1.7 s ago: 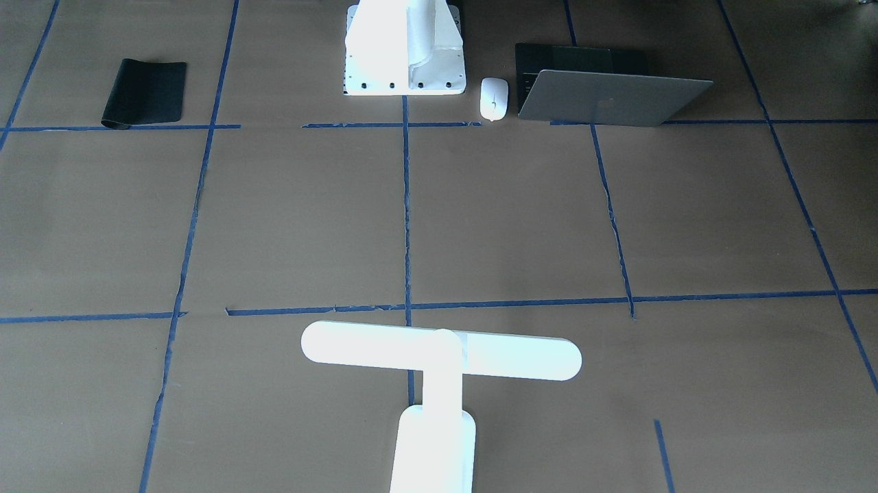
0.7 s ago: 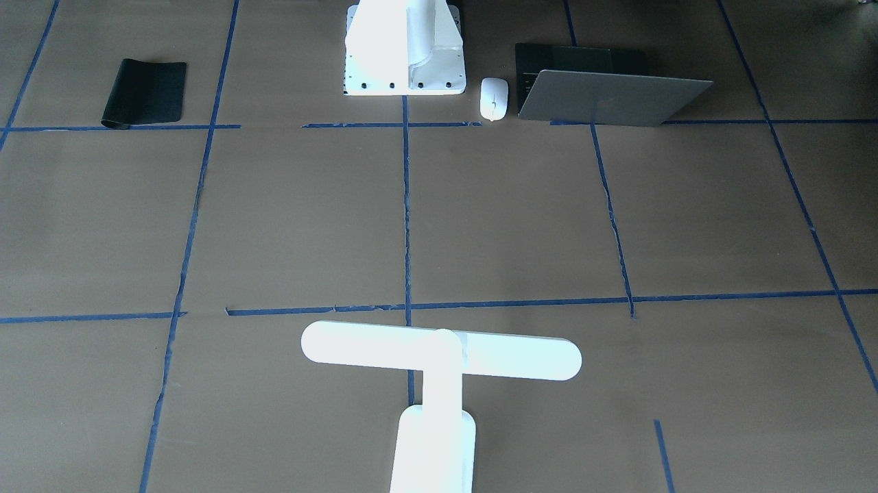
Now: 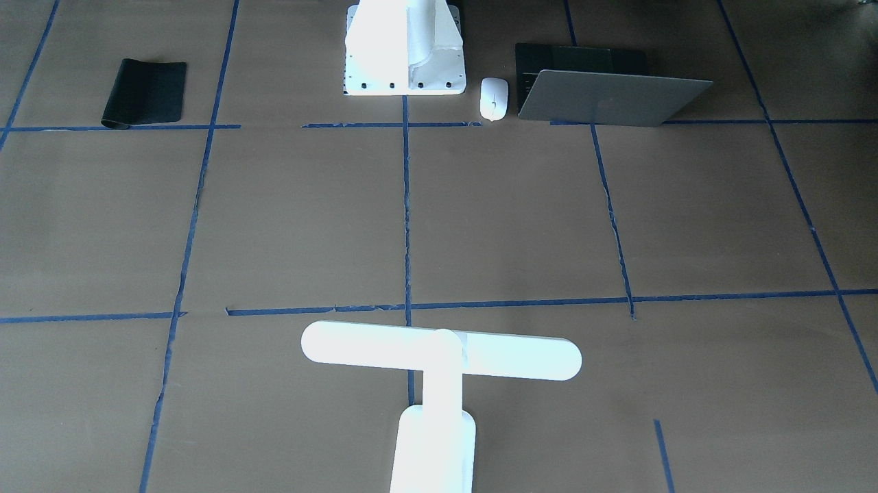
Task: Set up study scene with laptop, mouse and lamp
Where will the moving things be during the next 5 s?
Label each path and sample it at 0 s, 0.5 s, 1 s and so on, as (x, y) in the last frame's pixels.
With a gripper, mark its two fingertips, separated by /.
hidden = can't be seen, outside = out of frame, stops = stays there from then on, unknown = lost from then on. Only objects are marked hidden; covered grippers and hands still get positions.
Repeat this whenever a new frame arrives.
robot's left gripper: outside outside/(868, 152) (826, 154)/(773, 117) (718, 97)/(678, 51) (642, 84)/(624, 35) (653, 92)/(642, 47) (649, 102)/(640, 58) (634, 112)/(627, 70) (626, 106)/(622, 82) (624, 92)/(624, 90) (620, 84)/(620, 81)

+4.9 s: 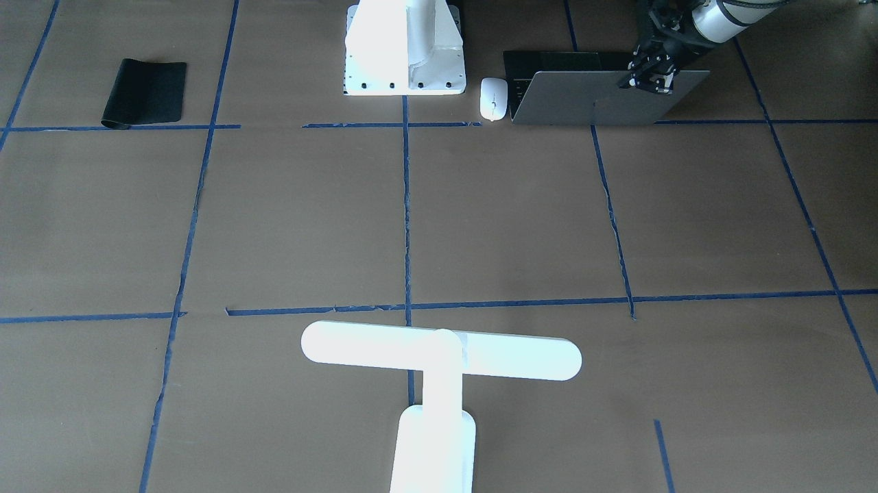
grey laptop: (597, 88) (595, 101) (593, 113) (580, 142) (560, 178) (533, 215) (490, 256) (459, 276) (451, 279) stops
white mouse: (494, 99) (484, 102) (474, 104) (463, 109) (452, 114) (444, 118) stops
robot's left gripper: (621, 86)/(620, 84) (626, 85)/(625, 82) (622, 97)/(622, 94) (609, 124)/(608, 121) (589, 165)/(588, 162) (561, 210)/(560, 207) (514, 254)/(513, 251) (476, 282)/(476, 279) (468, 301)/(467, 296) (481, 328)/(473, 289) (501, 328)/(488, 281)

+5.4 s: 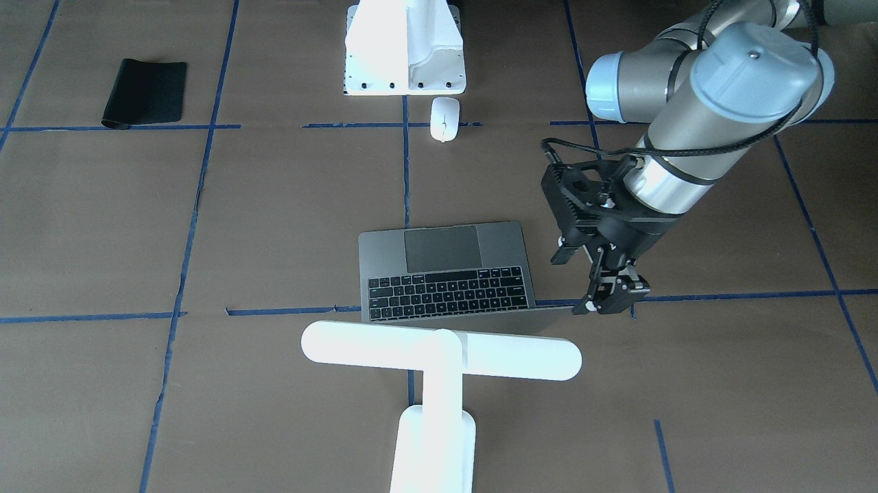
robot's left gripper: (575, 311)/(555, 265) (669, 292)/(638, 241) (753, 277)/(710, 231) (815, 226)/(760, 199) (833, 198)/(779, 178) (834, 195)/(780, 175) (834, 194)/(779, 173) stops
robot's right gripper: outside outside outside outside outside (89, 128)/(43, 135) (138, 115)/(96, 120) (139, 110)/(99, 113) (127, 113)/(90, 114) (120, 116)/(104, 116) (119, 115)/(118, 115)

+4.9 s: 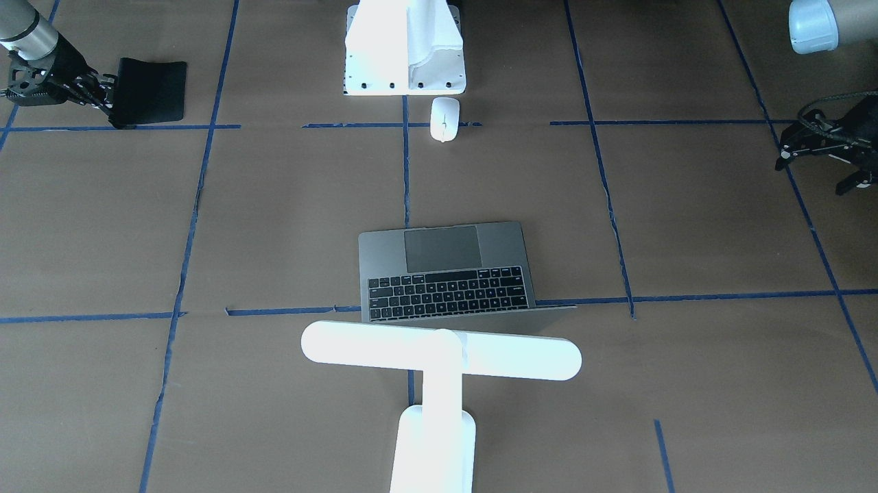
black mouse pad: (148, 92) (159, 116) (183, 147) (237, 191) (254, 230) (272, 269) (284, 295) stops
robot's left gripper: (834, 189)/(778, 167) (834, 189)/(779, 167) (834, 188)/(778, 165) (833, 187)/(777, 165) (834, 187)/(777, 164) (833, 187)/(777, 164) (832, 187)/(776, 164) (832, 186)/(776, 164) (798, 169)/(741, 153) (695, 139)/(642, 128) (600, 127)/(551, 127)
robot's right gripper: (116, 115)/(116, 115) (124, 125)/(123, 126) (141, 158)/(141, 158) (198, 201)/(197, 201) (237, 253)/(236, 253) (238, 305)/(238, 305) (244, 315)/(241, 314) (263, 306)/(226, 299) (198, 288)/(148, 291) (80, 257)/(25, 273) outside

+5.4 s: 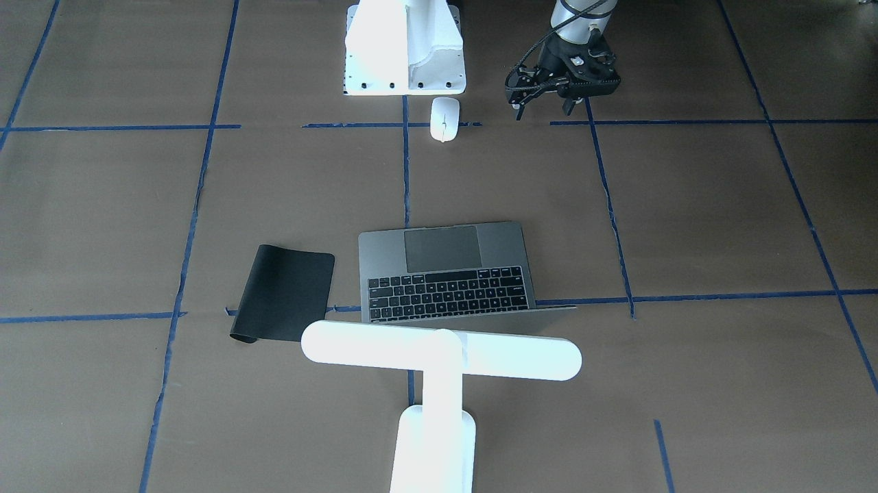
white mouse: (444, 118) (444, 118) (444, 118) (444, 118) (444, 118) (444, 118) (443, 117) (442, 116) (422, 137) (403, 158) (376, 184)
robot's left gripper: (562, 113)/(517, 117) (517, 88)/(474, 91) (480, 91)/(437, 89) (466, 109)/(425, 105) (460, 120)/(419, 117) (461, 122)/(420, 119) (460, 123)/(424, 121) (453, 121)/(426, 119) (451, 125)/(423, 122) (437, 145)/(408, 142) (387, 192)/(354, 191)

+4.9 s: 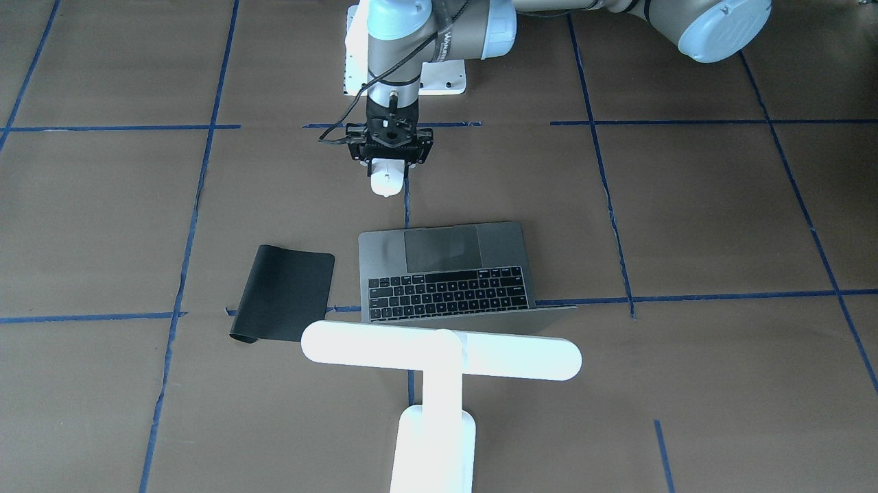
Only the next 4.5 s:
white mouse: (388, 173) (346, 214) (303, 256) (281, 266) stops
robot's left gripper: (403, 175)/(372, 173) (348, 232)/(315, 233) (313, 267)/(279, 269) (298, 275)/(264, 277) (290, 265)/(253, 265) (290, 265)/(236, 265) (305, 272)/(247, 270) (388, 248)/(334, 237) (501, 219)/(451, 200) (613, 203)/(563, 177)

